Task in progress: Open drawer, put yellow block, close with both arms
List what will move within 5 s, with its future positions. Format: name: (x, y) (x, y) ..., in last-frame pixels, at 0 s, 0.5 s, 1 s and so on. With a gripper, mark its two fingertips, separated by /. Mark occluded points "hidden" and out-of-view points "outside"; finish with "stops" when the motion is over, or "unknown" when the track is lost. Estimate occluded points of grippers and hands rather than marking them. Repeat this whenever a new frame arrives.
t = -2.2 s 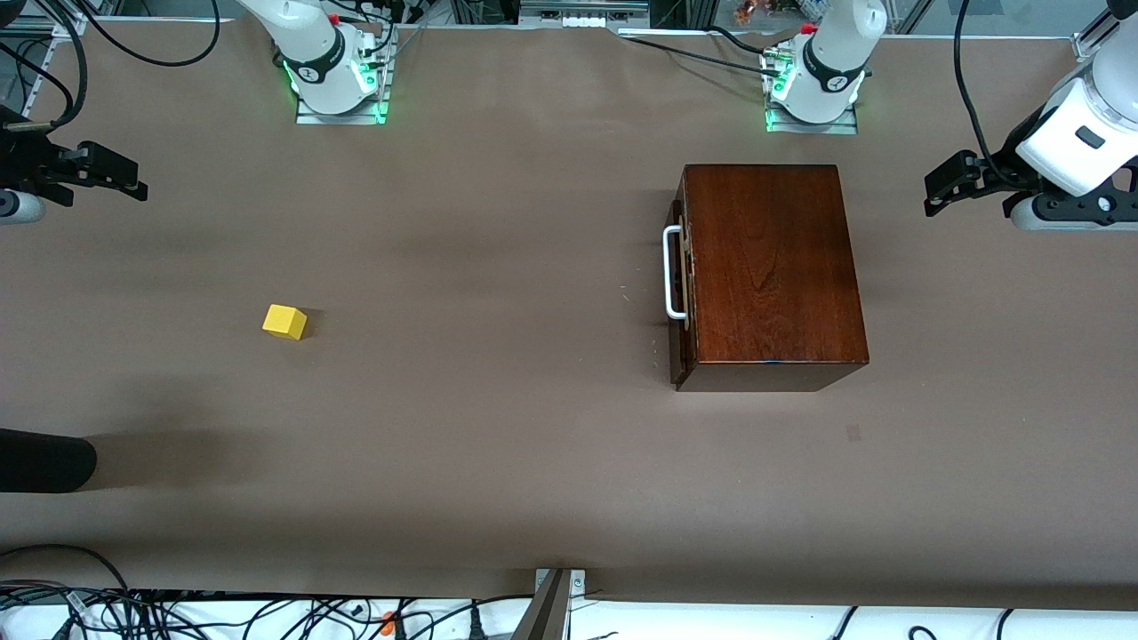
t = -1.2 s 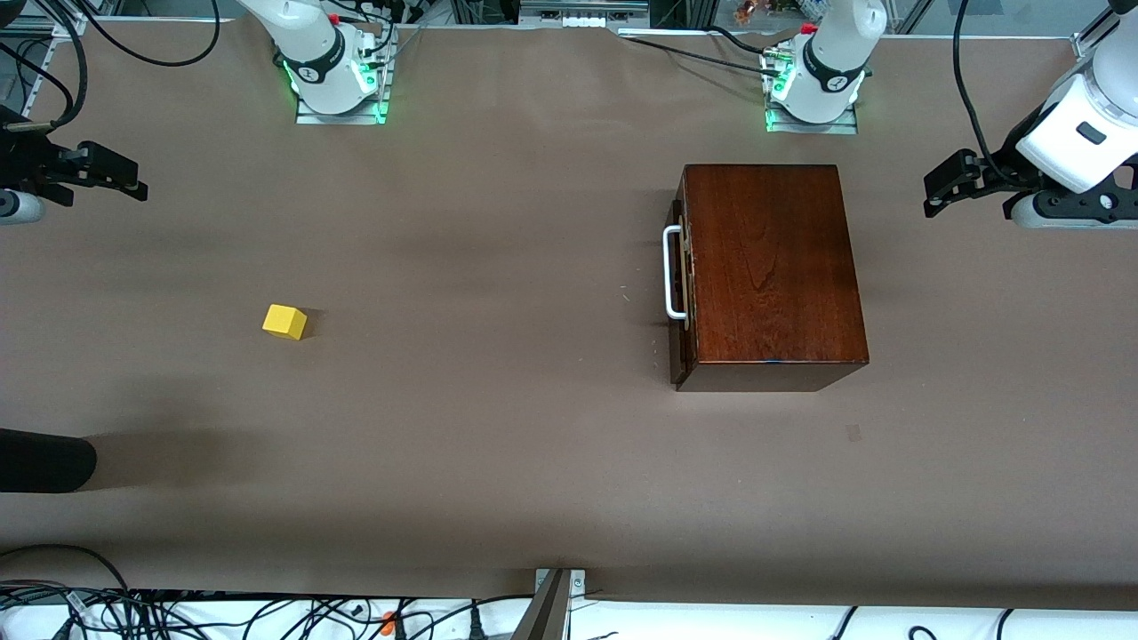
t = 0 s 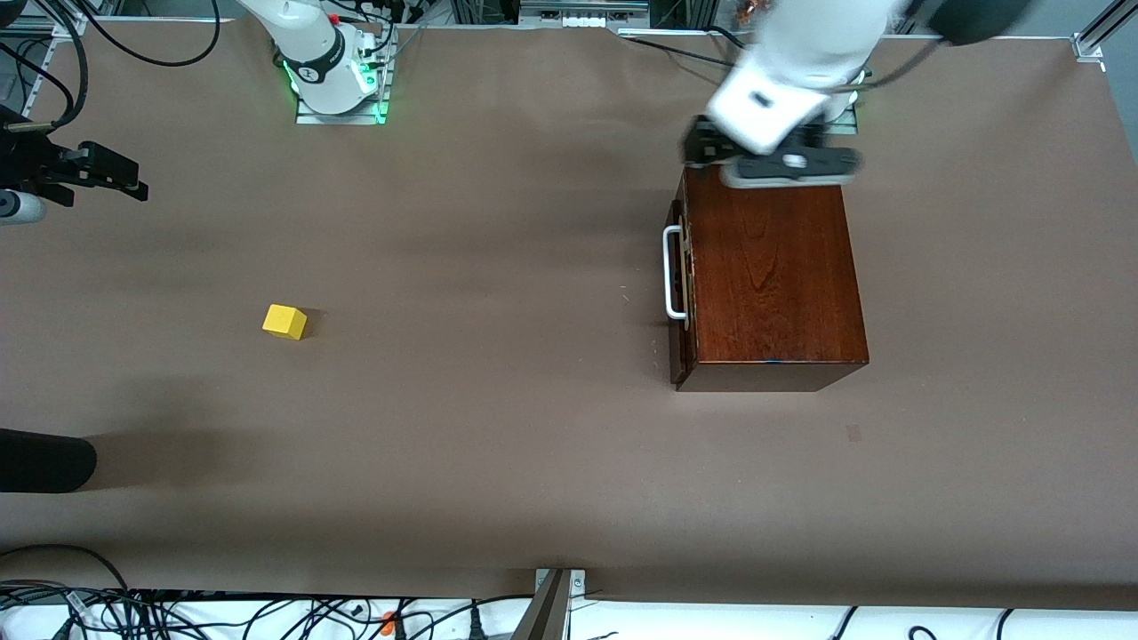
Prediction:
wooden drawer with white handle: (756, 276) (756, 276) (756, 276) (756, 276) (756, 276) (756, 276) (743, 276) (725, 276) (710, 276) (695, 276) (677, 276)
robot's left gripper: (701, 172)/(770, 170) (601, 189)/(660, 185) (609, 240)/(663, 237) (623, 257)/(673, 255) (625, 268)/(673, 265) (623, 276)/(671, 271) (610, 283)/(659, 278) (583, 279)/(631, 275) (568, 267)/(617, 264) (560, 264)/(607, 261) (541, 264)/(589, 261)

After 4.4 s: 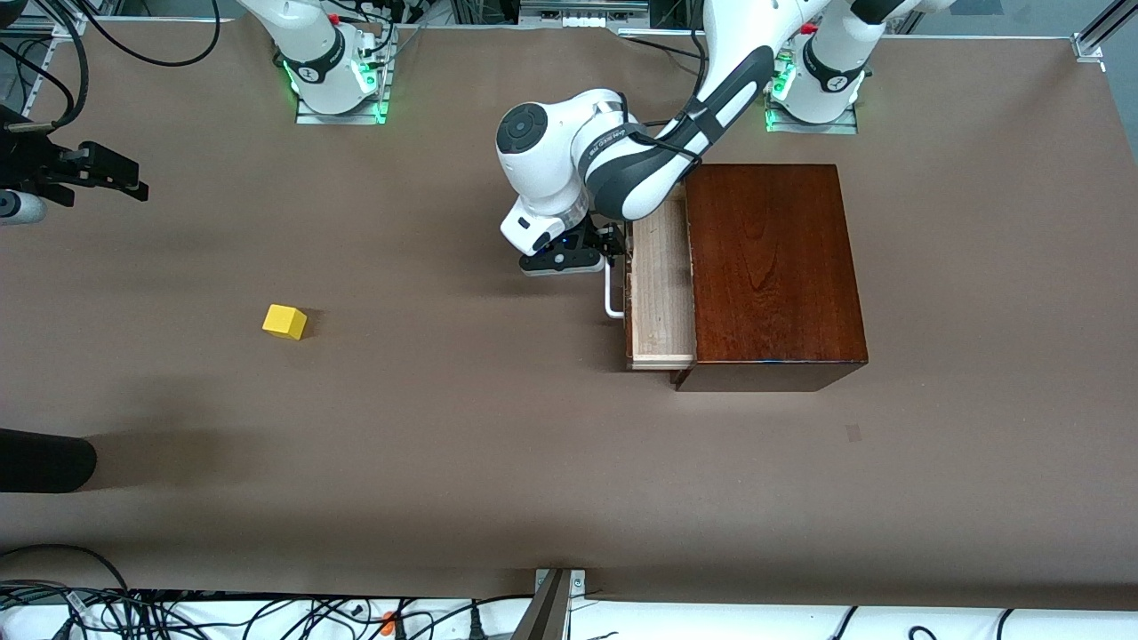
yellow block: (284, 322) (284, 322) (284, 322) (284, 322) (284, 322) (284, 322) (284, 322) (283, 322) (280, 322) (304, 315) (350, 302)
wooden drawer with white handle: (697, 276) (680, 276) (662, 276) stops
robot's left gripper: (561, 264)/(609, 261) (542, 263)/(590, 261) (522, 262)/(571, 261) (499, 255)/(550, 255) (552, 236)/(613, 230) (683, 266)/(749, 257) (818, 262)/(890, 258) (928, 217)/(1004, 222) stops
robot's right gripper: (74, 199)/(143, 194) (74, 199)/(143, 194) (75, 199)/(144, 195) (85, 218)/(152, 214) (130, 264)/(190, 263) (206, 310)/(260, 310) (235, 318)/(284, 318) (248, 313)/(294, 315) (257, 321)/(292, 323) (261, 327)/(287, 328) (258, 325)/(286, 331)

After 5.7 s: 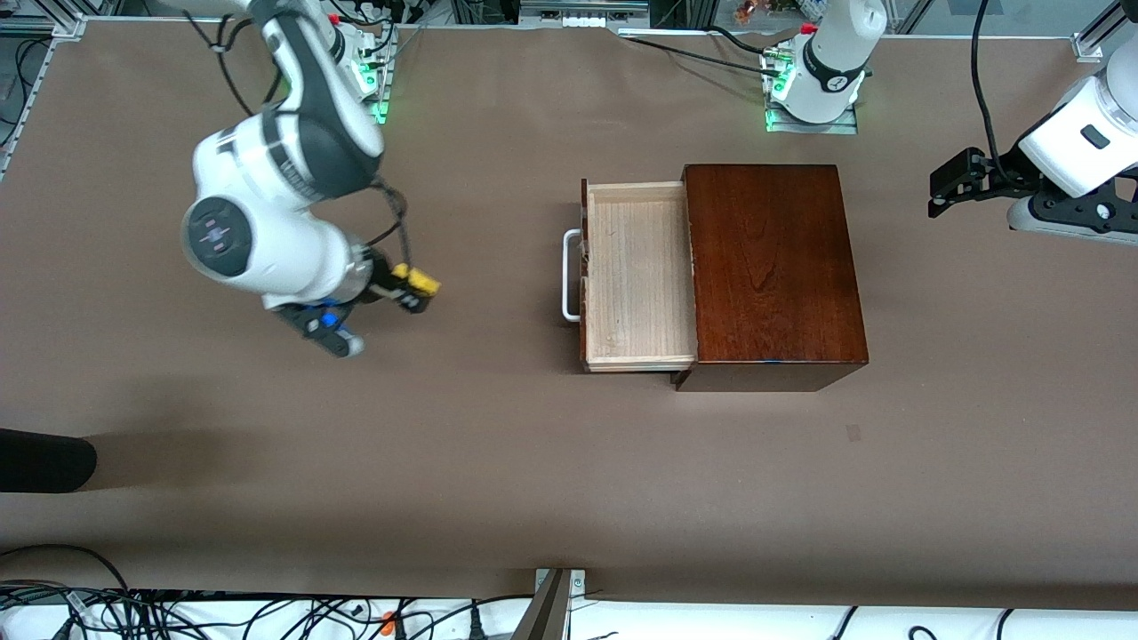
yellow block: (416, 283) (529, 240) (603, 220) (614, 233) stops
robot's left gripper: (933, 210)/(1009, 221) (934, 210)/(1009, 221) (934, 210)/(1009, 221) (934, 210)/(1009, 221) (934, 210)/(1009, 221) (933, 210)/(1009, 221) (914, 207)/(988, 221) (818, 189)/(888, 214) (659, 179)/(706, 226) (567, 182)/(577, 234) (564, 218)/(560, 265)
robot's right gripper: (401, 280)/(426, 297) (529, 216)/(550, 240) (607, 209)/(622, 234) (611, 222)/(624, 246) (610, 227)/(623, 254) (602, 217)/(625, 262) (496, 241)/(537, 282) (359, 300)/(408, 332) (228, 328)/(285, 341) (136, 266)/(207, 264) (105, 267)/(174, 256)

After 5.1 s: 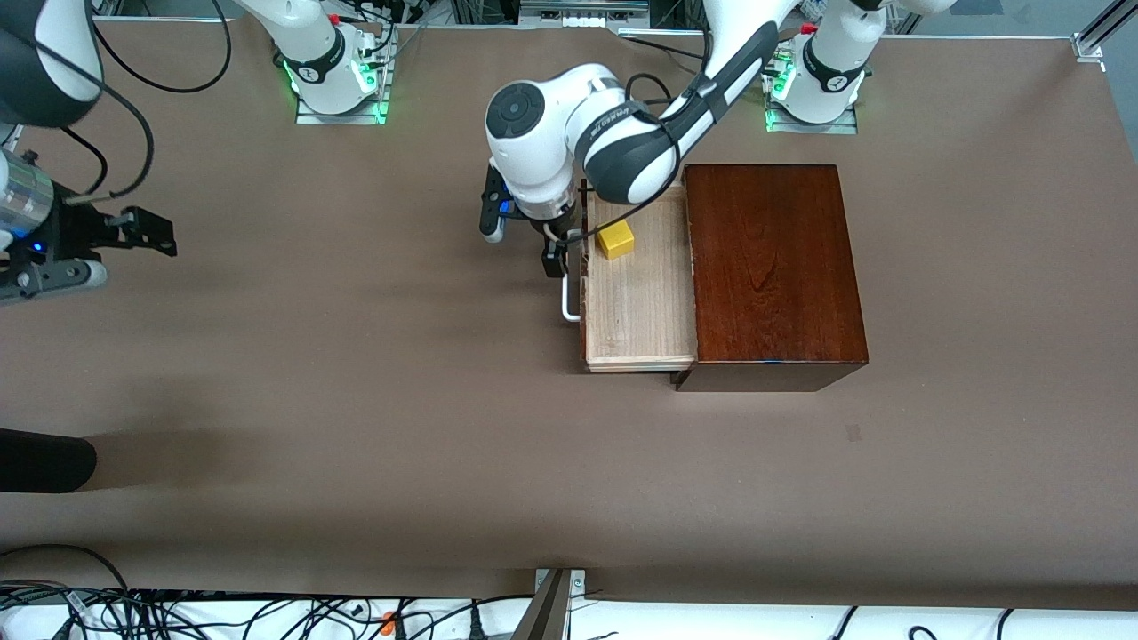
yellow block: (615, 236) (615, 236) (615, 236) (624, 235) (651, 233) (675, 235) hidden hidden hidden hidden hidden
wooden drawer with white handle: (654, 276) (654, 276) (654, 276) (660, 274) (689, 276) (718, 276) (739, 276) (756, 276) stops
robot's left gripper: (568, 225)/(563, 271) (569, 237)/(564, 282) (577, 240)/(573, 287) (586, 235)/(585, 282) (614, 236)/(614, 284) (641, 238)/(645, 287) (660, 237)/(666, 286) (679, 241)/(687, 290) (638, 236)/(657, 280) (604, 227)/(653, 258) (697, 231)/(772, 237)
robot's right gripper: (100, 260)/(169, 249) (51, 220)/(125, 212) (72, 226)/(146, 215) stops

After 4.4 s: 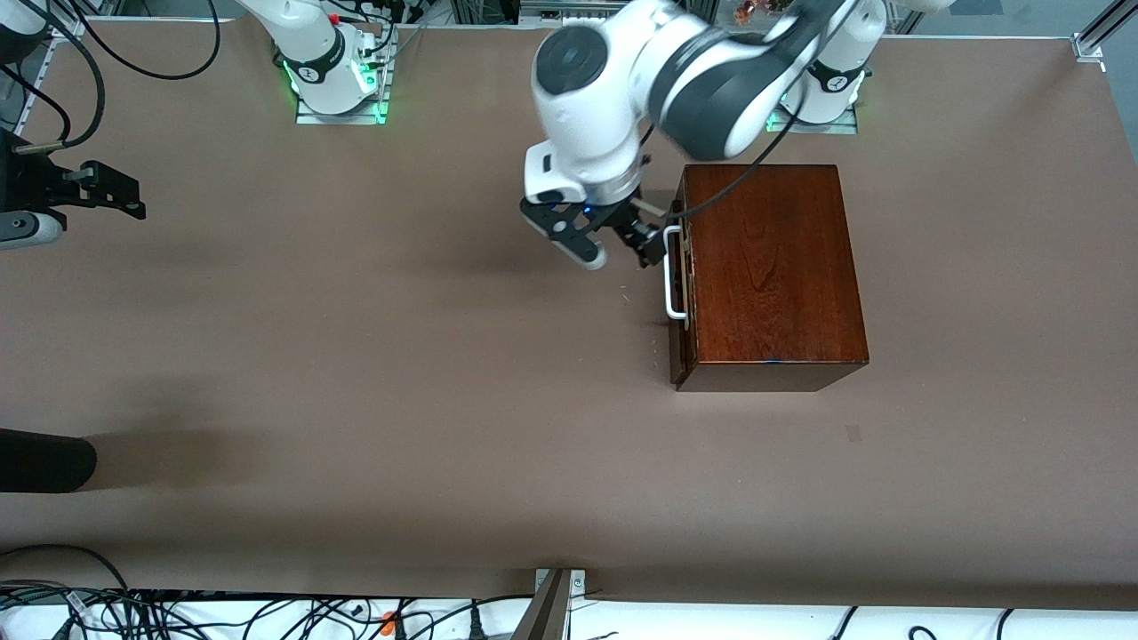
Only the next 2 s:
robot's left gripper: (601, 227)/(646, 260) (684, 233)/(757, 243) (834, 241)/(909, 236) (933, 234)/(1007, 230) (928, 206)/(1001, 211)

